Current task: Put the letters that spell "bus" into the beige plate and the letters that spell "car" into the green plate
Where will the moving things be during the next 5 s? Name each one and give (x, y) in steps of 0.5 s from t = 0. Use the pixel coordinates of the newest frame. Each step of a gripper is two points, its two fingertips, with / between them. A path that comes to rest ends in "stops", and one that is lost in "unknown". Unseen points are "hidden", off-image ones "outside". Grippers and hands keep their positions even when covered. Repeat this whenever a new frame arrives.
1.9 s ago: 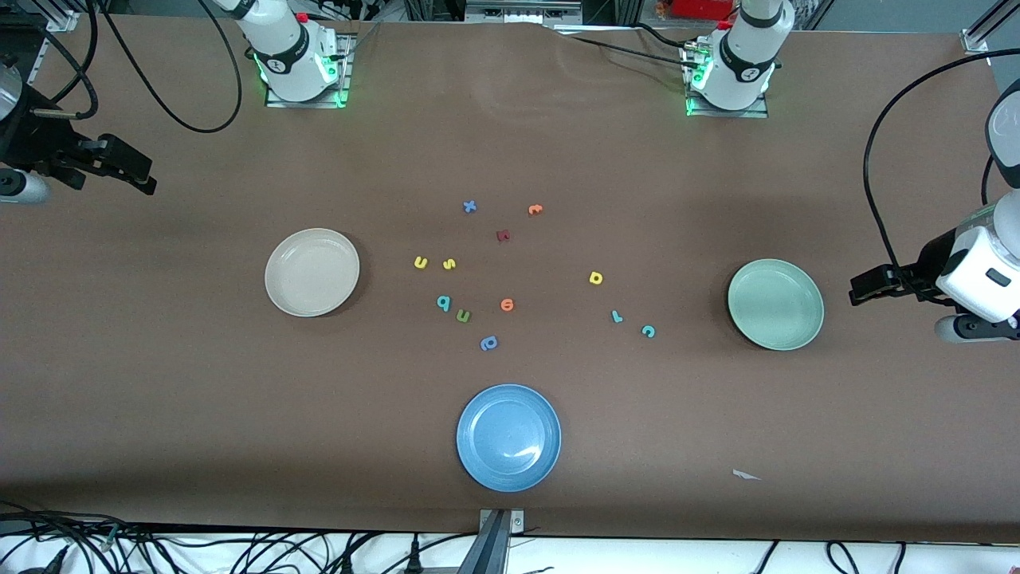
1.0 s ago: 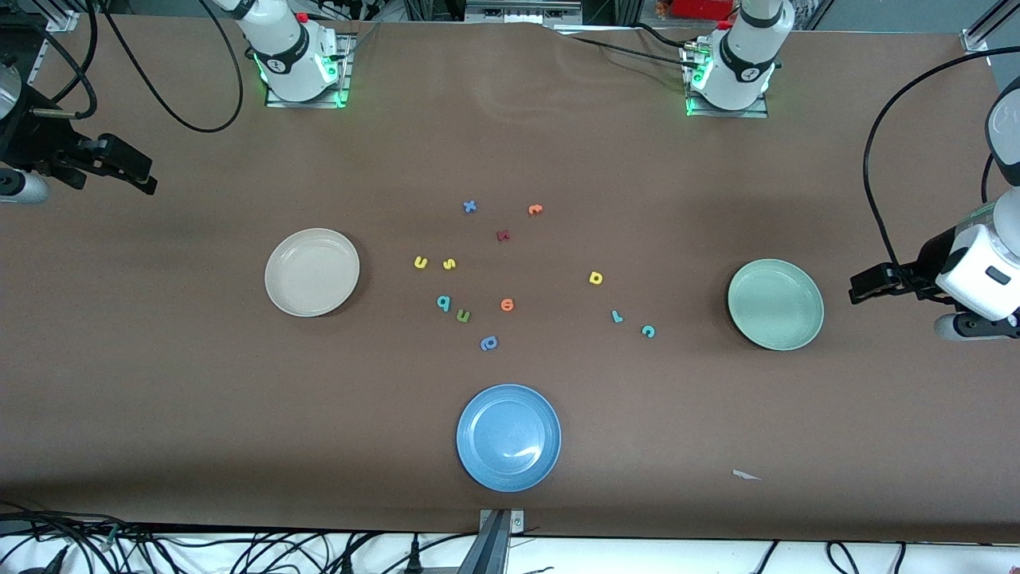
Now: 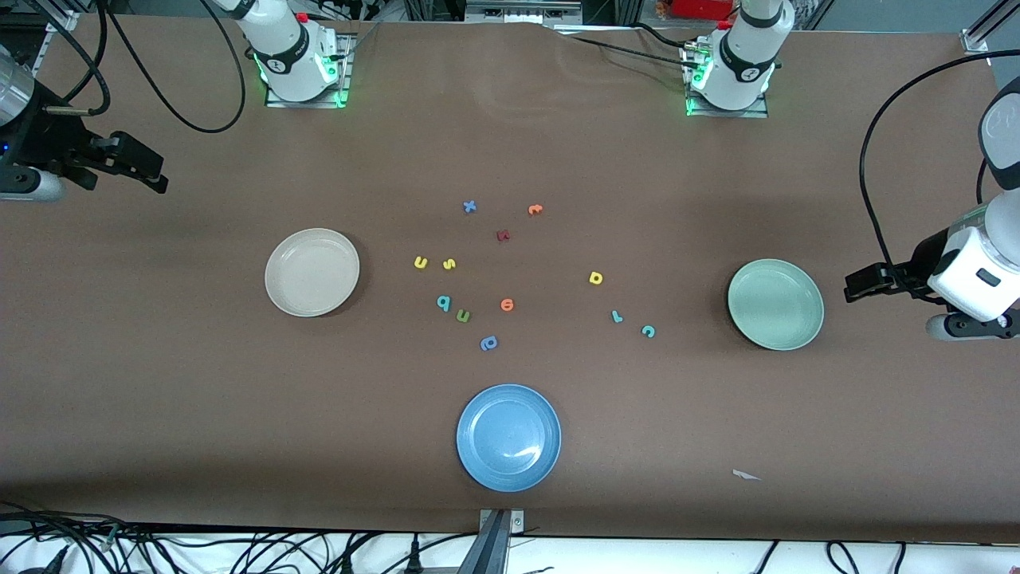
robot's left gripper: (849, 295)/(908, 292) (849, 295)/(908, 292) (849, 295)/(908, 292) (849, 295)/(908, 292) (849, 295)/(908, 292) (849, 295)/(908, 292) (849, 295)/(908, 292) (839, 294)/(898, 291) (761, 299)/(815, 286) (722, 341)/(761, 313) (678, 362)/(707, 330)

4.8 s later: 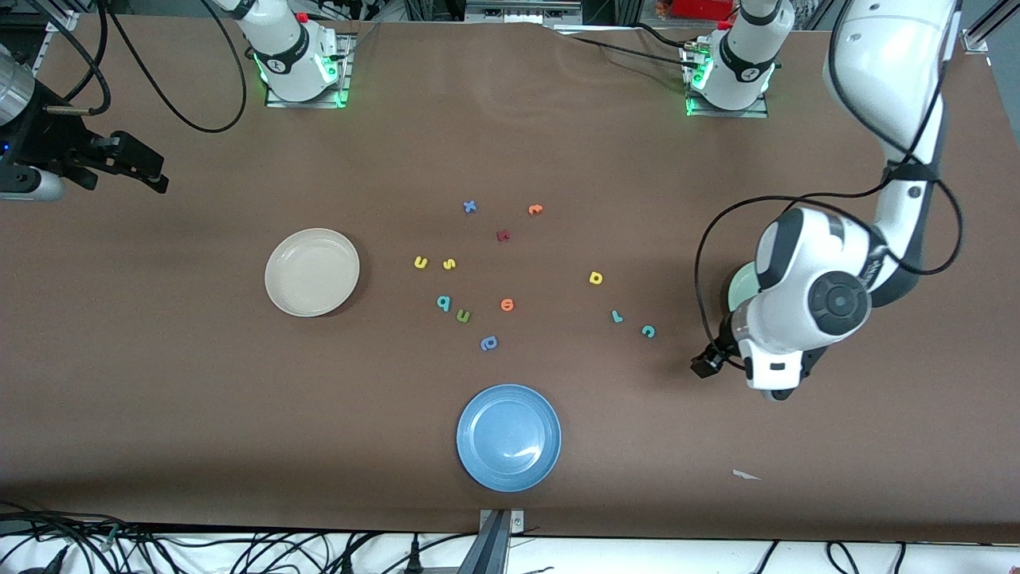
robot's left gripper: (697, 361)/(727, 327) (654, 349)/(685, 322) (643, 338)/(675, 317) (641, 335)/(671, 318) (641, 334)/(668, 318) (645, 332)/(658, 324) (649, 332)/(658, 327) (720, 305)/(731, 301) (775, 288)/(786, 287) (771, 288)/(791, 286) (754, 295)/(798, 291)
robot's right gripper: (99, 185)/(164, 188) (103, 184)/(167, 187) (246, 215)/(303, 214) (346, 245)/(394, 256) (415, 253)/(450, 270) (439, 251)/(458, 269) (444, 259)/(453, 274) (443, 256)/(453, 272) (444, 259)/(453, 274) (445, 267)/(450, 274) (388, 270)/(395, 277)

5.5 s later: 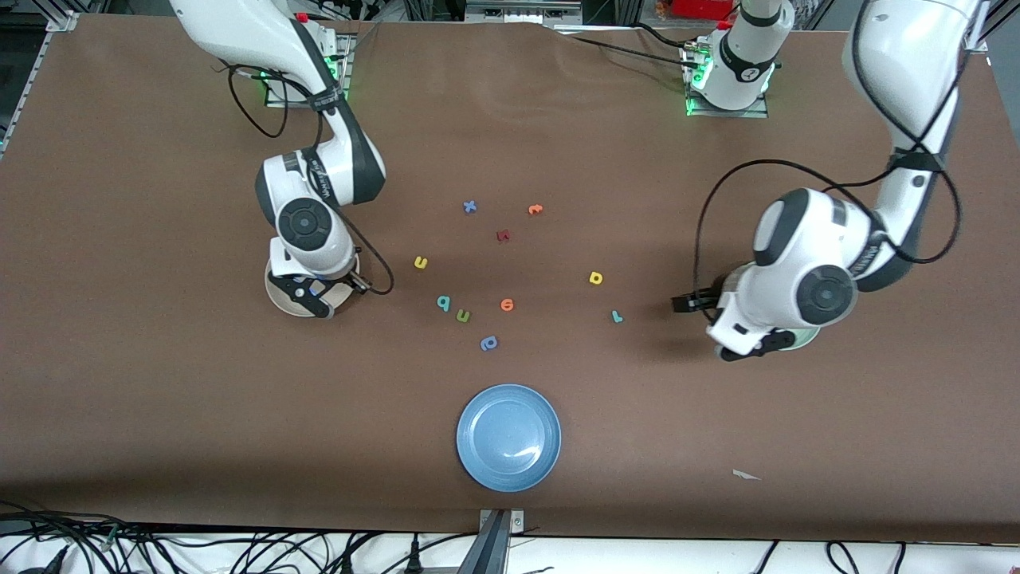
robot's left gripper: (678, 301)/(722, 290) (615, 320)/(651, 303) (600, 323)/(629, 307) (603, 321)/(626, 309) (605, 319)/(621, 310) (610, 316)/(615, 314) (614, 319)/(619, 316) (667, 309)/(672, 306) (749, 294)/(754, 292) (769, 284)/(776, 283) (752, 290)/(786, 285)
robot's right gripper: (340, 276)/(348, 282) (324, 272)/(342, 285) (341, 269)/(379, 290) (411, 285)/(451, 299) (426, 298)/(447, 305) (435, 297)/(454, 303) (434, 298)/(452, 303) (435, 301)/(447, 305) (412, 305)/(424, 309) (346, 285)/(359, 289) (308, 253)/(328, 258)

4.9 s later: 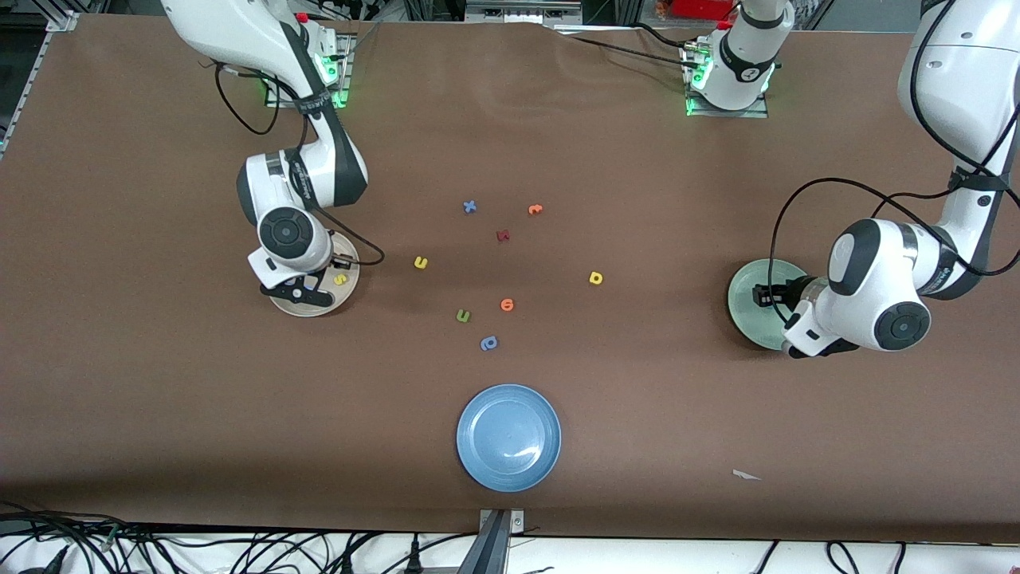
robot's left gripper: (758, 288)/(785, 284) (710, 287)/(755, 279) (637, 289)/(677, 273) (591, 293)/(625, 276) (584, 285)/(616, 269) (580, 285)/(609, 269) (583, 285)/(601, 275) (587, 284)/(598, 278) (639, 308)/(651, 301) (730, 304)/(744, 299) (758, 300)/(772, 297)
robot's right gripper: (312, 260)/(326, 263) (306, 252)/(348, 260) (366, 255)/(400, 265) (402, 263)/(426, 272) (407, 262)/(428, 270) (417, 264)/(427, 267) (373, 277)/(384, 279) (303, 266)/(315, 267) (282, 258)/(325, 259) (252, 233)/(306, 232) (187, 256)/(246, 258)

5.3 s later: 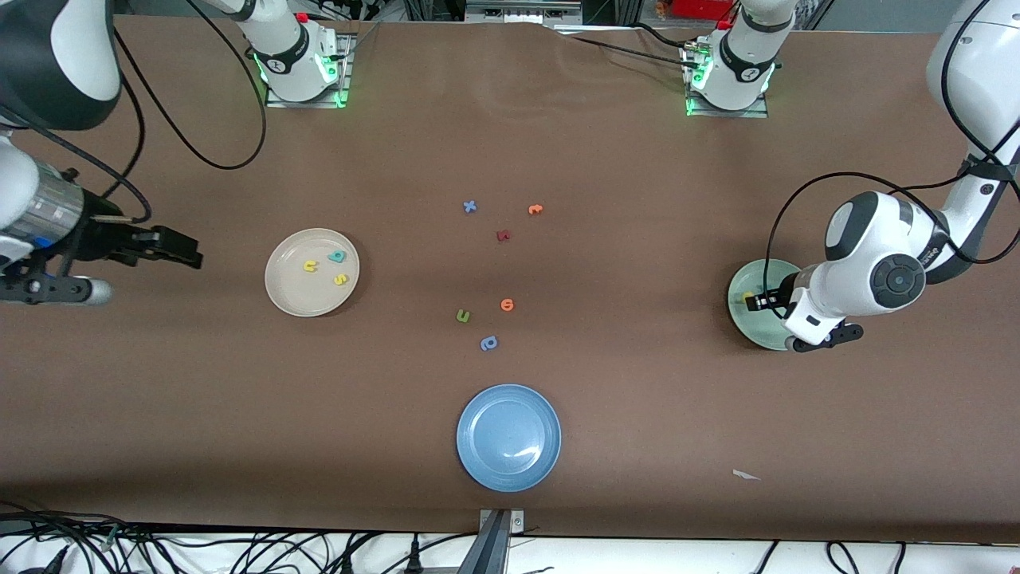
robot's left gripper: (751, 301)/(777, 295) (766, 319)/(809, 307) (828, 313)/(883, 303) (851, 306)/(909, 297) (868, 298)/(928, 292) (867, 303)/(925, 298) (868, 293)/(925, 286) (861, 286)/(918, 280) (864, 278)/(924, 273) stops
robot's right gripper: (141, 260)/(199, 262) (109, 229)/(175, 230) (107, 210)/(170, 211) (109, 214)/(173, 214) (108, 215)/(172, 216) (109, 201)/(172, 202) stops

